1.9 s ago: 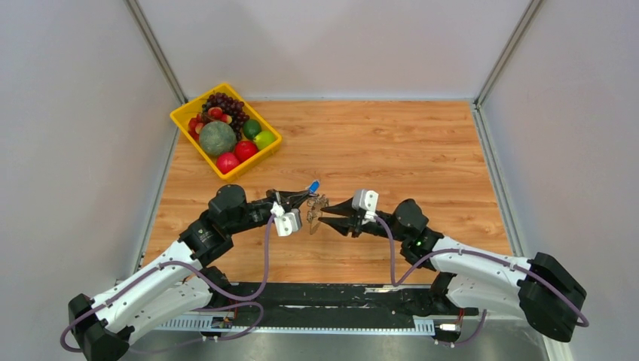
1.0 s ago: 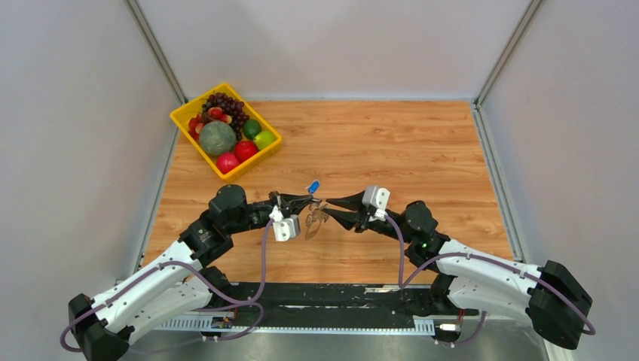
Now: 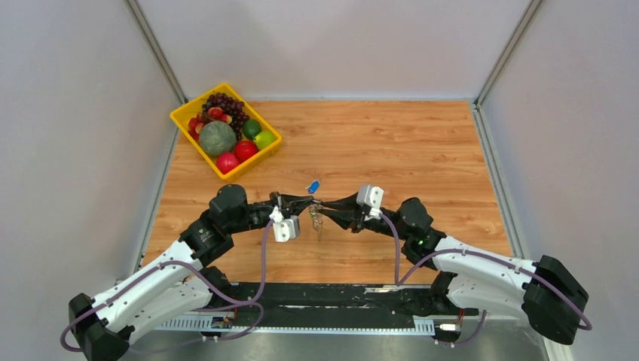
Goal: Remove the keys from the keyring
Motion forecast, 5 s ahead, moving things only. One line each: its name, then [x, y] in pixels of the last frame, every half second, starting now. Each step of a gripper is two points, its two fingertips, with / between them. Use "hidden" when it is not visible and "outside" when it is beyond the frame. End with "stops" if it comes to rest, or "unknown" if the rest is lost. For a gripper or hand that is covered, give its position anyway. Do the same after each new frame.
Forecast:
large metal keyring with keys: [316, 217] [325, 219] [327, 220] [336, 219] [340, 219] [338, 219] [337, 217] [328, 220] [330, 212] [327, 218] [321, 222]
robot's right gripper: [319, 209]/[320, 204] [324, 206]/[324, 206] [331, 206]/[331, 206] [334, 207]/[334, 207] [335, 207]/[335, 207] [327, 207]/[327, 207] [327, 205]/[327, 205] [329, 208]/[332, 200] [329, 209]/[331, 202] [330, 208]/[333, 202] [326, 202]/[327, 198]

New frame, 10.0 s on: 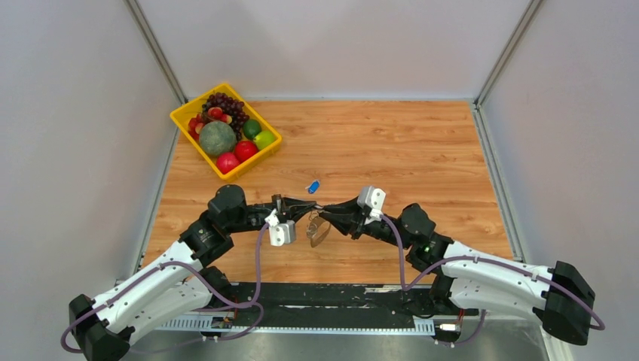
large metal keyring with keys: [318, 226] [325, 221] [334, 214] [330, 220] [325, 221] [321, 218] [321, 212] [309, 206] stops
robot's left gripper: [316, 206]/[316, 206] [316, 205]/[316, 205] [315, 201]/[315, 201] [317, 204]/[317, 204] [315, 204]/[315, 204] [314, 203]/[314, 203] [314, 202]/[314, 202] [302, 197]/[302, 197] [295, 203]/[295, 203] [293, 206]/[293, 206] [292, 207]/[292, 207]
robot's right gripper: [319, 213]/[321, 208] [322, 208]/[322, 208] [331, 202]/[331, 202] [332, 198]/[332, 198] [331, 194]/[334, 190] [326, 202]/[333, 192] [317, 217]/[325, 203] [315, 217]/[331, 196] [307, 222]/[323, 198] [311, 212]/[329, 191] [317, 211]/[317, 211]

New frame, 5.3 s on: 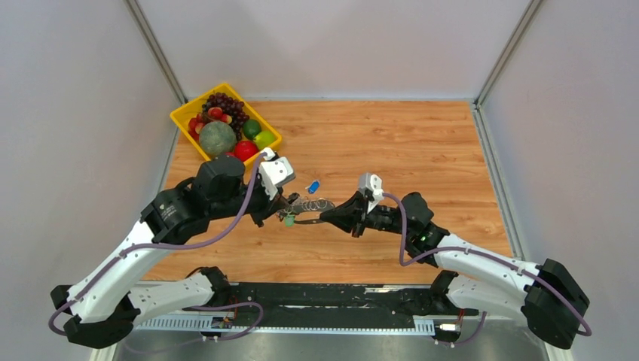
robot's right gripper: [320, 215]/[320, 215] [324, 207]/[324, 207] [319, 209]/[319, 209] [315, 220]/[325, 201] [315, 200]/[324, 175] [303, 189]/[303, 189] [299, 203]/[301, 196] [303, 198]/[308, 183] [302, 189]/[308, 176] [304, 191]/[309, 178] [307, 199]/[311, 186]

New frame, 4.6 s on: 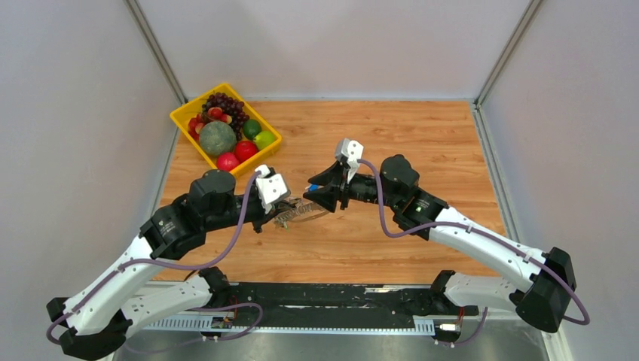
large metal keyring with keys: [302, 210] [306, 219] [309, 232] [312, 241] [315, 241] [314, 241] [314, 242] [308, 240] [309, 240] [313, 237] [319, 229]
robot's left gripper: [290, 206]/[290, 206] [289, 209]/[289, 209] [294, 224]/[294, 224] [304, 220]/[304, 220] [308, 221]/[308, 221] [308, 220]/[308, 220] [307, 220]/[307, 220] [308, 221]/[308, 221] [308, 220]/[308, 220] stops
robot's right gripper: [304, 193]/[308, 181] [310, 194]/[315, 182] [316, 192]/[320, 183] [327, 216]/[330, 207] [324, 223]/[326, 212] [321, 230]/[321, 219] [316, 236]/[316, 227] [313, 230]/[313, 228] [313, 231]/[313, 224] [312, 224]/[312, 223] [318, 219]/[318, 219]

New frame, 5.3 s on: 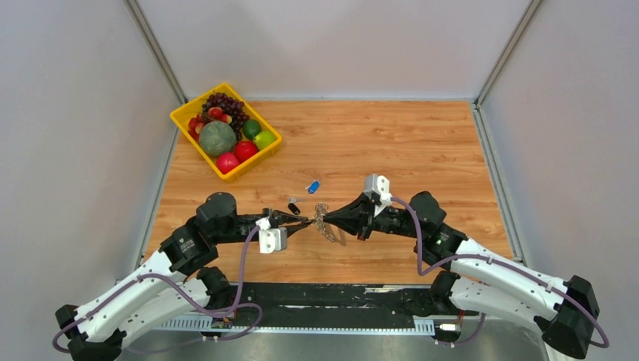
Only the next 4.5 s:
large metal keyring with keys: [327, 223] [329, 229] [328, 233] [327, 234] [327, 233] [318, 223] [312, 216] stops
robot's left gripper: [308, 220]/[308, 225] [306, 213]/[308, 234] [313, 223]/[313, 232] [316, 227]/[316, 233] [318, 231]/[318, 231] [314, 226]/[314, 226] [303, 209]/[303, 209] [300, 203]/[300, 203] [308, 211]/[308, 211] [309, 214]/[309, 214]
robot's right gripper: [323, 217]/[323, 217] [326, 219]/[326, 219] [327, 229]/[327, 229] [324, 232]/[324, 232] [321, 233]/[321, 233] [316, 232]/[317, 217] [319, 235]/[324, 206] [316, 231]/[323, 208] [316, 215]/[316, 214] [319, 220]/[319, 220]

